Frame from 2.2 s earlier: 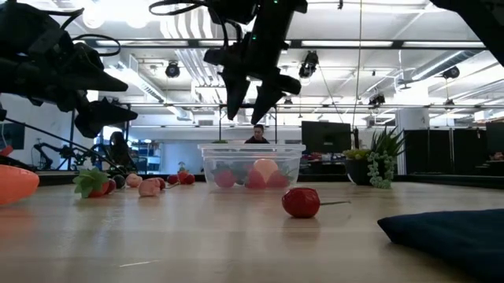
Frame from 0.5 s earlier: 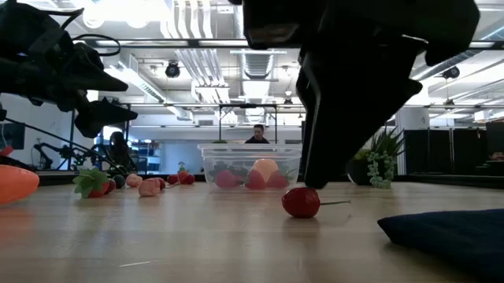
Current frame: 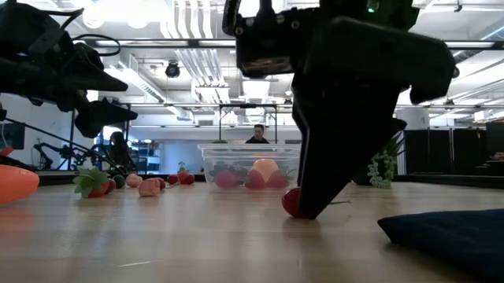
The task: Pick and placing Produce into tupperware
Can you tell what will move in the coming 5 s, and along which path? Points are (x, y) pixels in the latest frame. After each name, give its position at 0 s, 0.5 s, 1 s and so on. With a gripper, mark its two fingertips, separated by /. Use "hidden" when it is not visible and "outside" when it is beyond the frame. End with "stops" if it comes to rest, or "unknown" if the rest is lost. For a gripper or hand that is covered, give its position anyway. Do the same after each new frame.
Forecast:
red cherry with stem: (301, 203) (301, 203) (300, 202) (300, 201) (265, 143) (257, 125) (254, 138) (250, 156) (246, 174) stops
robot's left gripper: (133, 119)/(125, 94) (133, 119)/(125, 94) (133, 119)/(125, 95) (133, 119)/(125, 94) (133, 119)/(125, 94) (133, 119)/(125, 94) (133, 119)/(125, 94) (133, 119)/(125, 94) (133, 119)/(125, 94) (133, 119)/(125, 94) (141, 102)/(135, 77)
robot's right gripper: (309, 209)/(305, 194) (305, 211)/(303, 202) (302, 211)/(301, 206) (305, 211)/(304, 208) (263, 154)/(269, 157) (246, 121)/(253, 122) (242, 124)/(256, 127) (186, 79)/(200, 94) (189, 75)/(206, 91) (250, 117)/(265, 123) (274, 161)/(289, 164)

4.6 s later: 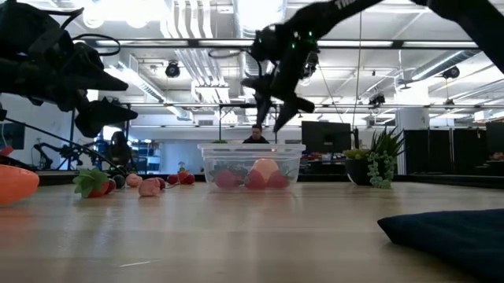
robot's left gripper: (134, 117)/(126, 93) (143, 95)/(137, 69) (144, 89)/(138, 63) stops
robot's right gripper: (256, 126)/(271, 131) (273, 166)/(288, 168) (273, 174)/(286, 173) (269, 175)/(282, 176) (272, 180)/(282, 180) (271, 182)/(280, 182) (274, 182)/(279, 182) (259, 147)/(264, 148) (247, 123)/(253, 125) (240, 131)/(255, 133) (261, 147)/(275, 150)

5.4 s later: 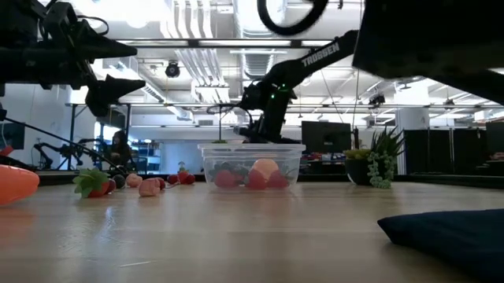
robot's right gripper: (251, 166)/(266, 169) (248, 172)/(262, 175) (250, 180)/(261, 182) (253, 180)/(260, 181) (250, 142)/(256, 144) (235, 127)/(241, 129) (229, 130)/(244, 133) (236, 144)/(250, 149) (235, 164)/(250, 167) (233, 175)/(248, 179) (237, 178)/(251, 182)

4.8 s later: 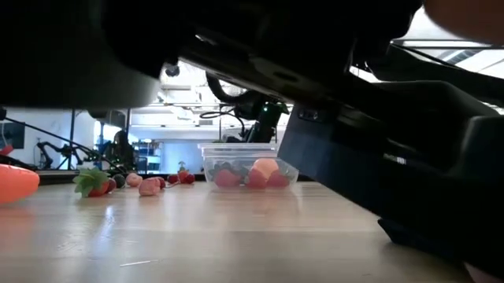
robot's right gripper: (236, 178)/(250, 182) (240, 179)/(250, 182) (241, 178)/(248, 181) (239, 129)/(245, 132) (245, 124)/(252, 125) (253, 137)/(268, 134) (216, 96)/(235, 101) outside outside outside outside

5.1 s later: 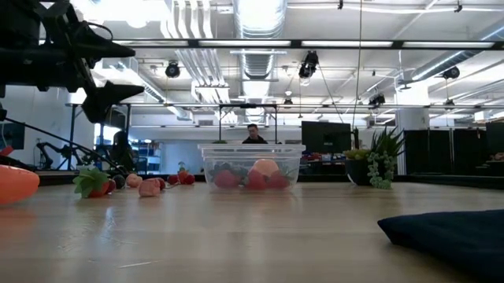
robot's left gripper: (143, 92)/(136, 61) (144, 25)/outside (174, 51)/(176, 24) (199, 100)/(210, 81) (193, 130)/(208, 122) (194, 147)/(211, 141) (196, 156)/(212, 154) (200, 165)/(217, 163) (206, 173)/(224, 169) (206, 175)/(224, 172) (205, 180)/(221, 178)
robot's right gripper: outside outside/(369, 1) outside/(394, 26) (412, 20)/(395, 49) (409, 41)/(394, 67) (409, 48)/(394, 73) stops

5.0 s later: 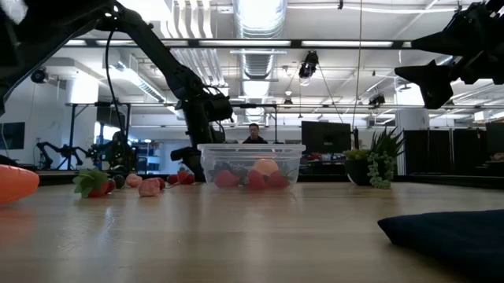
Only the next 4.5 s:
red strawberry: hidden hidden hidden (243, 123) (243, 139) (242, 167) (242, 173) stops
robot's left gripper: (205, 180)/(221, 178) (213, 177)/(220, 176) (216, 167)/(223, 166) (243, 117)/(247, 111) (236, 133)/(246, 130) (181, 130)/(196, 131) (173, 166)/(191, 167) (174, 176)/(191, 178) (177, 176)/(190, 178) (182, 176)/(189, 176)

